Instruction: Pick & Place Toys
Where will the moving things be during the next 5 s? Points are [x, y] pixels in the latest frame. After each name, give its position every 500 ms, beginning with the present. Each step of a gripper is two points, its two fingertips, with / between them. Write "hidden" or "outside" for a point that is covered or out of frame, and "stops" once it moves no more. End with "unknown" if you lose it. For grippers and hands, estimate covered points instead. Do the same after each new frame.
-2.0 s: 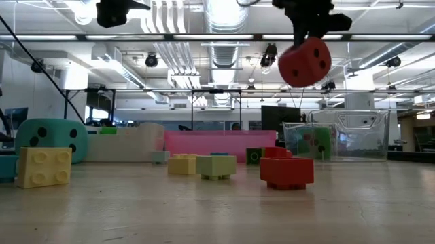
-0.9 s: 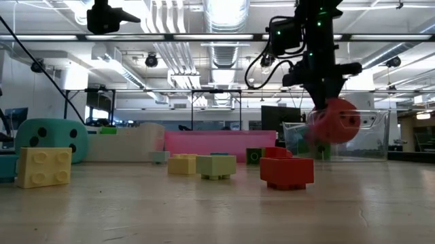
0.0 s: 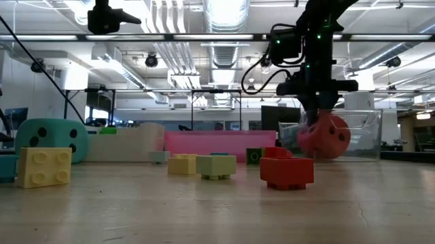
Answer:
red plush die: [324, 136] [324, 137] [324, 137] [324, 137] [324, 138] [326, 141] [330, 142] stops
robot's left gripper: [140, 23]/outside [140, 23]/outside [140, 23]/outside [139, 24]/outside [139, 24]/outside [140, 24]/outside [139, 24]/outside [140, 24]/outside [140, 24]/outside [143, 28]/outside [158, 32]/outside
robot's right gripper: [313, 125]/[320, 124] [308, 128]/[329, 125] [296, 116]/[318, 116] [306, 103]/[320, 102] [316, 112]/[316, 112] [314, 122]/[314, 122] [300, 104]/[300, 104] [280, 80]/[282, 82] [264, 84]/[280, 94] [287, 74]/[294, 93] [308, 67]/[295, 95]

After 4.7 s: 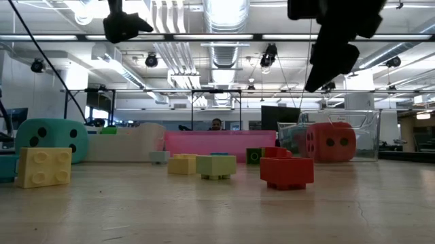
red toy brick: [287, 174] [287, 174] [285, 165] [278, 122] [271, 80] [263, 42] [251, 23] [240, 4] hidden hidden hidden
robot's left gripper: [151, 29]/outside [156, 29]/outside [151, 25]/outside [152, 24]/outside [153, 26]/outside [173, 2]/outside [198, 14]/outside [225, 14]/outside [230, 12]/outside [228, 11]/outside outside
robot's right gripper: [312, 68]/[308, 91] [289, 95]/[275, 115] [289, 151]/[269, 155] [297, 187]/[275, 179] [278, 148]/[269, 148] [263, 40]/[264, 46] [250, 17]/[254, 22] outside/[239, 4] outside/[232, 3] outside outside

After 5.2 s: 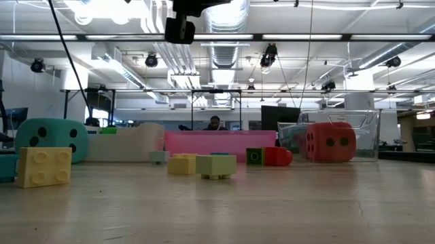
red toy brick: hidden [211, 1] [172, 37] [155, 58] [144, 76] [136, 92] [133, 110] [132, 121] [131, 126] [128, 131] [127, 134]
robot's left gripper: outside [215, 3]/outside [175, 45]/[179, 37] [150, 49]/[154, 44] [151, 75]/[155, 72] [134, 93]/[138, 92] [131, 114]/[136, 114] [132, 126]/[138, 126] [131, 129]/[137, 129] [129, 134]/[135, 135] [126, 136]/[135, 136]
robot's right gripper: outside outside outside outside outside outside outside/[280, 2] outside/[273, 13] outside stops

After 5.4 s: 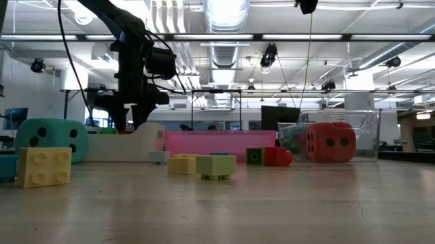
teal plush die: [52, 142] [52, 142] [52, 142] [52, 142] [52, 142] [52, 142] [50, 142] [48, 140] [43, 140] stops
robot's left gripper: [123, 135]/[139, 135] [122, 110]/[142, 110] [97, 94]/[119, 95] [44, 107]/[74, 112] [44, 122]/[75, 125] [47, 120]/[78, 123] [51, 114]/[82, 116] [47, 123]/[73, 134] [42, 128]/[60, 145] [43, 131]/[53, 141] [45, 125]/[55, 133]

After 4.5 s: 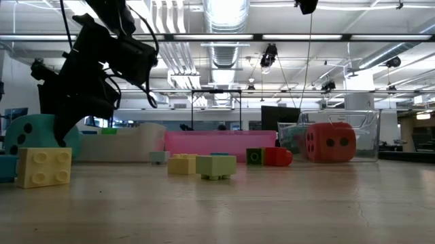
teal plush die: [42, 140] [42, 137] [65, 119] [103, 92] hidden hidden hidden hidden hidden hidden hidden
robot's left gripper: [43, 131]/[53, 141] [45, 125]/[55, 133] [51, 112]/[61, 115] [86, 87]/[95, 83] [156, 25]/[162, 12] outside outside outside outside outside outside

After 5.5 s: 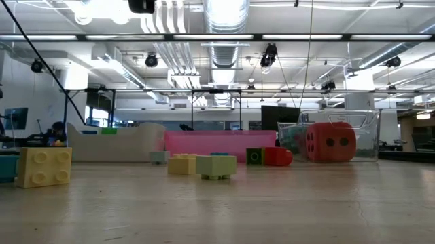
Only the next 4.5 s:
teal plush die: hidden [239, 0] [278, 28] [302, 70] [315, 97] [319, 108] [318, 110] [315, 110] stops
robot's left gripper: outside outside [158, 5]/outside [154, 12]/outside [152, 19]/outside stops
robot's right gripper: outside outside [279, 13]/[282, 18] [300, 60]/[304, 62] [309, 90]/[312, 88] [309, 102]/[312, 100] [311, 103]/[313, 100] [309, 103]/[311, 99] [308, 104]/[309, 102] [303, 108]/[308, 98]

